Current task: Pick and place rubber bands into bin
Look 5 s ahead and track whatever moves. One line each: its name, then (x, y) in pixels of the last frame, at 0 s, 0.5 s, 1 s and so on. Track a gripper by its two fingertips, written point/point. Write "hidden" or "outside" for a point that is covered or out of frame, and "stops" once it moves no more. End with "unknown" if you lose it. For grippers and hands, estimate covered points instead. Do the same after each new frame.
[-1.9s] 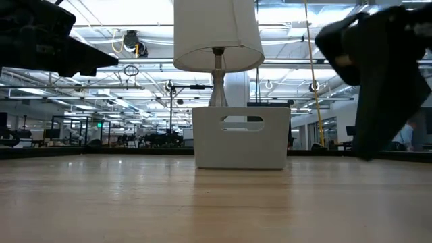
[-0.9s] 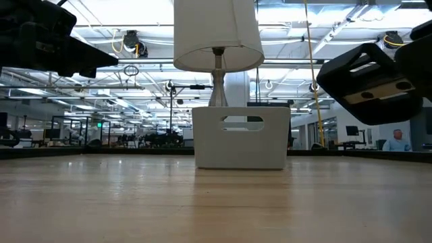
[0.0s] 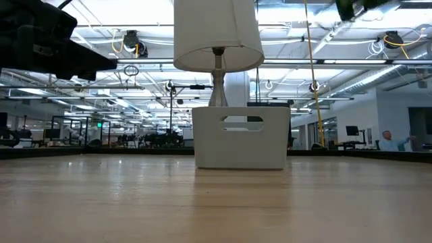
green rubber band: hidden (346, 65) (311, 48) (267, 74) (247, 112) hidden hidden hidden hidden hidden hidden
robot's left gripper: (116, 66)/(114, 66) (115, 70)/(114, 69) (115, 70)/(114, 70) (115, 70)/(114, 70) (114, 76)/(112, 75) (112, 68)/(112, 68) (108, 52)/(108, 52) (103, 63)/(103, 63) (103, 57)/(103, 57) (101, 53)/(101, 53) (95, 22)/(95, 22)
robot's right gripper: outside (343, 50)/(343, 50) (324, 23)/(324, 23) (260, 58)/(260, 58) (252, 92)/(251, 94) (268, 56)/(266, 57) (306, 29)/(306, 29) (324, 44)/(324, 44) (330, 47)/(330, 47) (329, 43)/(329, 43) (335, 28)/(335, 28)

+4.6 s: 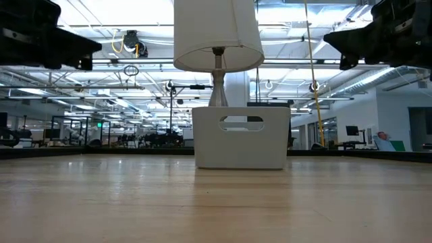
robot's left gripper: (100, 50)/(100, 50) (95, 21)/(95, 21) (95, 67)/(95, 67) (98, 77)/(96, 77) stops
robot's right gripper: (329, 45)/(329, 45) (335, 29)/(335, 29) (331, 57)/(331, 57) stops

